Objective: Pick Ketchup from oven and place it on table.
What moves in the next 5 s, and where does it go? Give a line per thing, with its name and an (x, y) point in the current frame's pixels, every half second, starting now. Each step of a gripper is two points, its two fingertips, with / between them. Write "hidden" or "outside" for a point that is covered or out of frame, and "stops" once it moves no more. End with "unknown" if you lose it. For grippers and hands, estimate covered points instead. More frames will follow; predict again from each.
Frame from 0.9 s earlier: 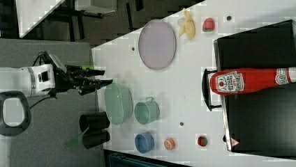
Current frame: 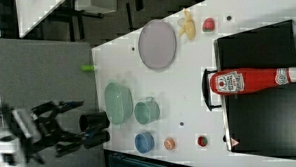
red ketchup bottle: (251, 80) (251, 80) (251, 80) (251, 80) (253, 80) (256, 80) (220, 71) (178, 61) (150, 69) (125, 76) (155, 81)
black two-finger gripper: (84, 102)/(103, 126) (152, 86)/(166, 114) (206, 74)/(213, 107) (226, 68)/(231, 100) (228, 72)/(232, 97) (231, 76)/(233, 95) (199, 71)/(204, 91) (163, 64)/(172, 86) (142, 74)/(151, 89) (123, 85)/(132, 93) (152, 88)/(161, 97)

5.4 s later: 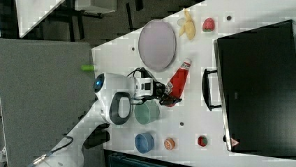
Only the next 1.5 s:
red ketchup bottle: (178, 84) (187, 94) (192, 99) (193, 100)
black two-finger gripper: (173, 91)/(182, 100) (171, 93)/(180, 105) (138, 82)/(149, 96) (87, 62)/(103, 78)

